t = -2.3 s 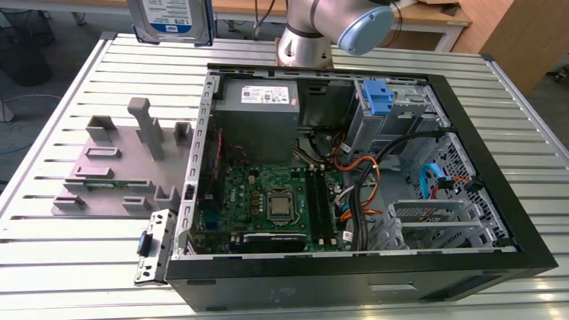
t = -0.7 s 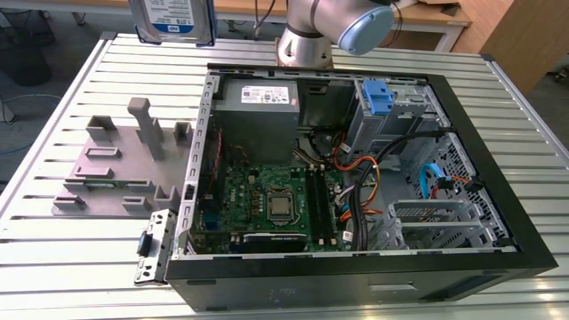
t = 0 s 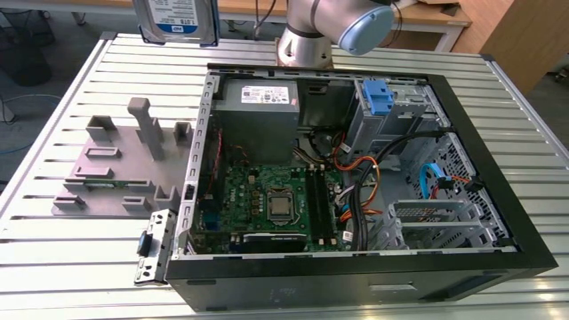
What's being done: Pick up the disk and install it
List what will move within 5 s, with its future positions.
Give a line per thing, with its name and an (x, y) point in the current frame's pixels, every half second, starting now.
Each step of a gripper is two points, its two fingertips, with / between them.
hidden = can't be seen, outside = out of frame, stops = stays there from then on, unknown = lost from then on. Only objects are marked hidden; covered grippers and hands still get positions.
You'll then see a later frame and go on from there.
hard disk in blue caddy: (175, 11) (178, 11) (182, 12) (186, 12) (190, 13) (190, 13) (190, 13) (189, 15) (188, 18) (187, 21) (191, 24)

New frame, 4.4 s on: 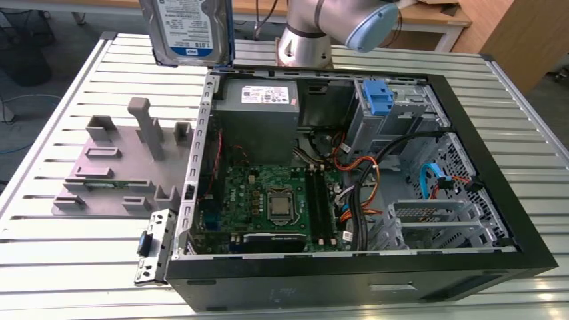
hard disk in blue caddy: (187, 20) (190, 23) (196, 25) (206, 27) (217, 28) (227, 29) (236, 29) (246, 30) (257, 30) (262, 31) (263, 31)

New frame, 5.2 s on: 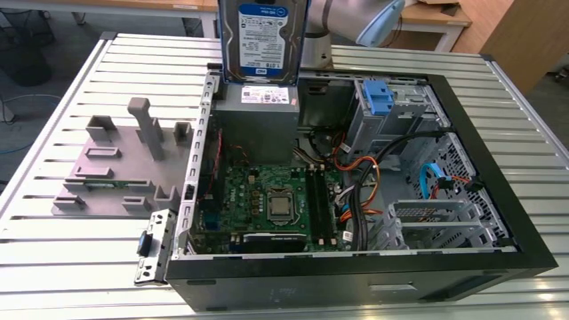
hard disk in blue caddy: (263, 31) (264, 32) (264, 35) (264, 39) (264, 44) (264, 49) (264, 55) (264, 64) (264, 76) (264, 87) (265, 96)
black robot gripper: (266, 4)/(266, 0) (265, 5)/(265, 0) (265, 8)/(265, 1) (265, 12)/(265, 3) (266, 18)/(266, 8) (266, 24)/(266, 14) (266, 32)/(266, 21) (266, 43)/(266, 31) (266, 56)/(266, 44) (266, 67)/(266, 54) (268, 77)/(268, 64)

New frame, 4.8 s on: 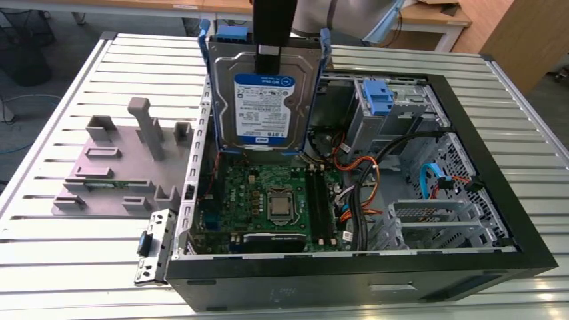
hard disk in blue caddy: (264, 93) (266, 101) (267, 108) (269, 116) (270, 124) (286, 124) (301, 124) (317, 124) (329, 124) stops
black robot gripper: (267, 74)/(267, 60) (269, 83)/(269, 69) (271, 92)/(271, 77) (273, 100)/(273, 86) (276, 109)/(276, 94) (292, 110)/(291, 95) (307, 111)/(306, 96) (323, 112)/(322, 97) (336, 113)/(334, 97) (337, 111)/(335, 96) (338, 108)/(336, 93)

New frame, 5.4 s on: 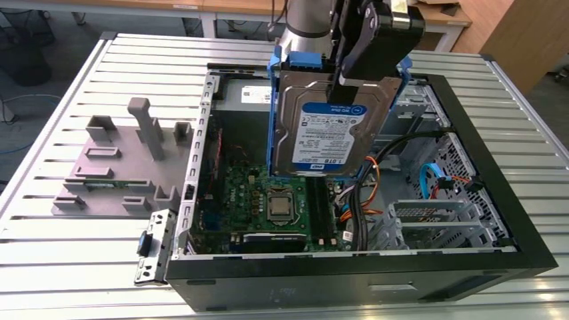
hard disk in blue caddy: (333, 116) (335, 116) (341, 117) (354, 117) (367, 117) (382, 118) (396, 118) (403, 123) (409, 129) (416, 136) (423, 145)
black robot gripper: (340, 104)/(338, 89) (342, 104)/(341, 89) (348, 105)/(346, 90) (363, 105)/(361, 90) (380, 106)/(376, 91) (396, 106)/(393, 91) (411, 107)/(407, 91) (421, 112)/(416, 97) (430, 119)/(425, 103) (439, 127)/(433, 110) (447, 137)/(441, 121)

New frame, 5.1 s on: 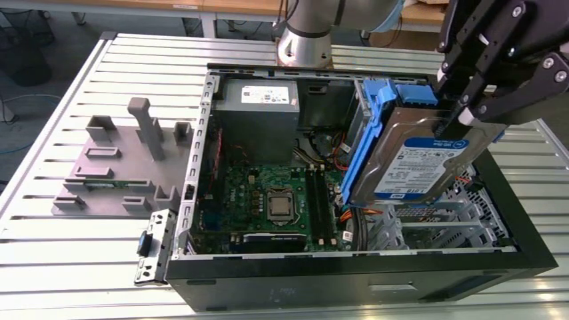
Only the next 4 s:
hard disk in blue caddy: (424, 147) (433, 149) (448, 150) (464, 150) (480, 151) (491, 151) stops
black robot gripper: (449, 140)/(443, 123) (460, 142)/(453, 126) (478, 143)/(470, 126) (497, 144)/(488, 127) (515, 145)/(506, 128) (528, 146)/(518, 129) stops

